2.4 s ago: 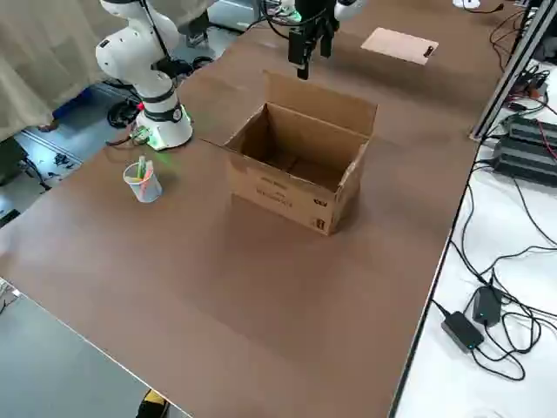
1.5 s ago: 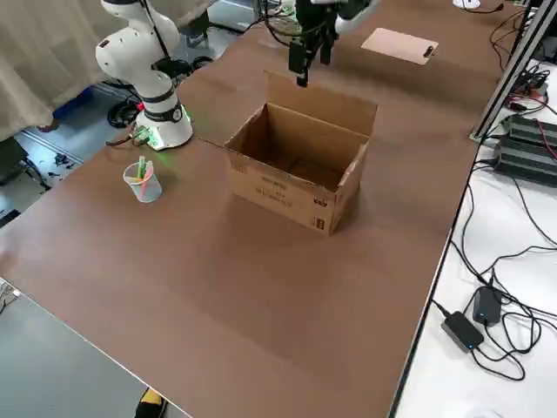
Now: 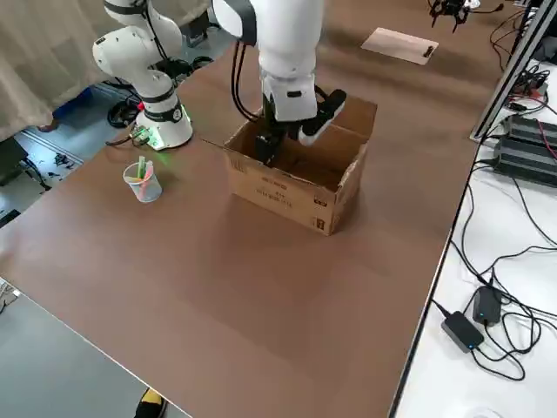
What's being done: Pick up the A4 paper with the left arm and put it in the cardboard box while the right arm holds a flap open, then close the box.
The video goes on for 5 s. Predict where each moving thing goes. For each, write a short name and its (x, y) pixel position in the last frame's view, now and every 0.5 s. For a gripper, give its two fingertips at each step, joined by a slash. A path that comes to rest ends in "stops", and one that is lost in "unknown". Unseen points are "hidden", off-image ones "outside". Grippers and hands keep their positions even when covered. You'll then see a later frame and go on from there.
brown cardboard box: (298, 156) (298, 156) (298, 156) (298, 156) (298, 156) (298, 156) (297, 156) (297, 157) (300, 155) (304, 151) (314, 137)
robot's left gripper: (453, 30)/(434, 25) (443, 47)/(425, 41) (441, 51)/(423, 45) (439, 52)/(425, 48) (437, 52)/(426, 49) (434, 53)/(428, 50) (434, 52)/(428, 50) (439, 50)/(433, 48) (454, 26)/(447, 25) (459, 3)/(452, 2) outside
robot's right gripper: (271, 164)/(293, 139) (306, 152)/(317, 129) (322, 151)/(317, 126) (340, 171)/(320, 147) (354, 185)/(327, 166) (357, 198)/(329, 182) (355, 201)/(329, 187) (348, 200)/(335, 193) (343, 197)/(341, 196) (344, 195)/(343, 194) (354, 178)/(352, 177)

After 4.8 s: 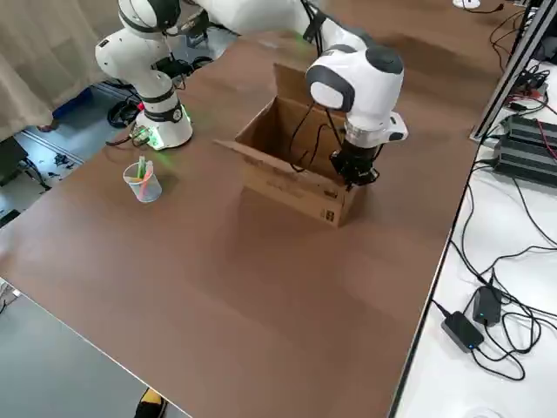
brown cardboard box: (307, 149) (323, 119) (339, 90) (345, 68) (353, 66) (361, 69) (366, 71) stops
robot's right gripper: (349, 187)/(348, 186) (363, 153)/(361, 153) (374, 112)/(373, 112) (377, 86)/(376, 85) (386, 82)/(385, 82) (392, 84)/(390, 83) (400, 86)/(391, 82) (401, 82)/(390, 77) (400, 68)/(387, 58) (394, 60)/(380, 41) (373, 103)/(363, 76)

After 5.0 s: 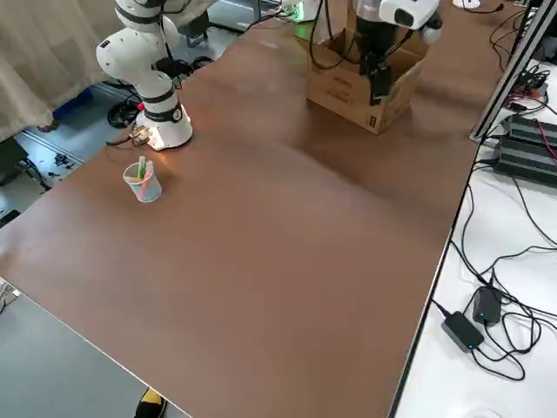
white A4 paper: hidden hidden hidden hidden (388, 23) (385, 36) (382, 40) (379, 45) (377, 49) (375, 53) (373, 57)
robot's left gripper: outside outside outside (422, 1)/(413, 3) (422, 19)/(414, 20) (419, 24)/(411, 25) (414, 30)/(406, 31) (409, 36)/(401, 36) (405, 47)/(398, 47) (401, 55)/(394, 55) (399, 58)/(391, 58)
robot's right gripper: (373, 103)/(363, 76) (360, 116)/(368, 90) (349, 118)/(370, 96) (335, 105)/(358, 84) (328, 112)/(346, 90) (321, 116)/(339, 94) stops

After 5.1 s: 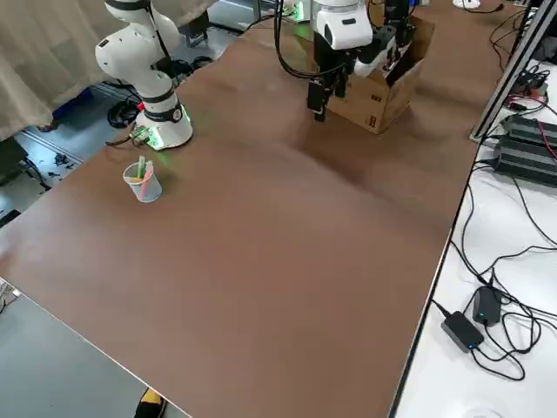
robot's left gripper: (398, 59)/(391, 58) (397, 62)/(390, 61) (404, 60)/(387, 58) (415, 29)/(391, 28) outside (410, 22)/(410, 22) (393, 37)/(392, 37) (388, 56)/(387, 56) (387, 56)/(387, 56) (387, 57)/(387, 57) (401, 46)/(401, 46)
robot's right gripper: (321, 119)/(339, 97) (321, 119)/(339, 97) (321, 119)/(339, 97) (322, 118)/(340, 95) (328, 118)/(343, 91) (324, 117)/(335, 92) (331, 86)/(333, 80) (329, 74)/(329, 73) (332, 61)/(332, 61) (343, 48)/(343, 48) (353, 49)/(353, 49)

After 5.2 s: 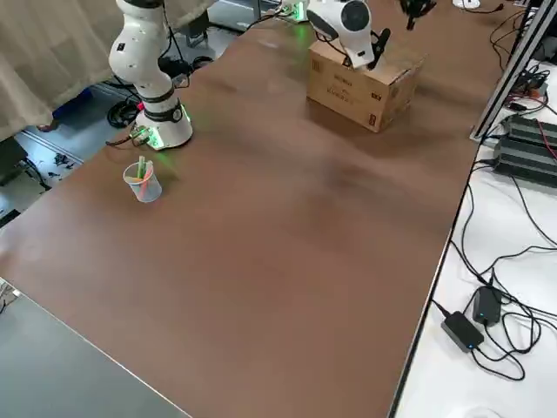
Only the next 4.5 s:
robot's left gripper: (412, 28)/(411, 28) outside outside outside outside outside outside outside outside outside
robot's right gripper: (354, 55)/(354, 54) (354, 56)/(354, 56) (354, 58)/(354, 57) (354, 59)/(355, 58) (353, 59)/(359, 46) (356, 50)/(365, 35) (360, 59)/(374, 36) (354, 92)/(372, 73) (336, 96)/(357, 75) (337, 96)/(357, 73)

